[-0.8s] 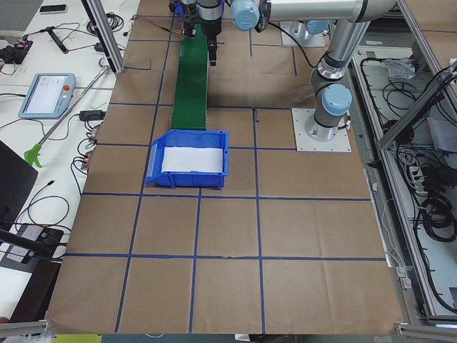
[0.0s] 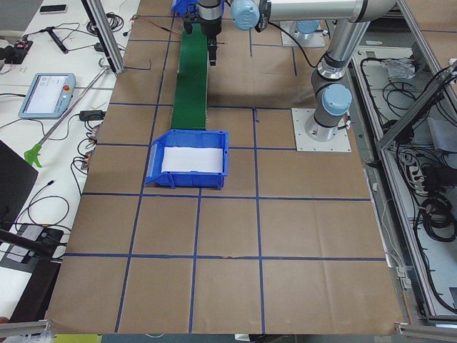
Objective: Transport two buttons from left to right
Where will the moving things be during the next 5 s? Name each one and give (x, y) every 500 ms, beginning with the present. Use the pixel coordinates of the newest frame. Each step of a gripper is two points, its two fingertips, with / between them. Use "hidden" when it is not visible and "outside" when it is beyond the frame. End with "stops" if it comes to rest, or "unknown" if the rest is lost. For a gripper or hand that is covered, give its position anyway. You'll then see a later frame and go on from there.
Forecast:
robot's right gripper: outside outside outside outside (200, 2)/outside (198, 3)/outside outside outside outside outside outside

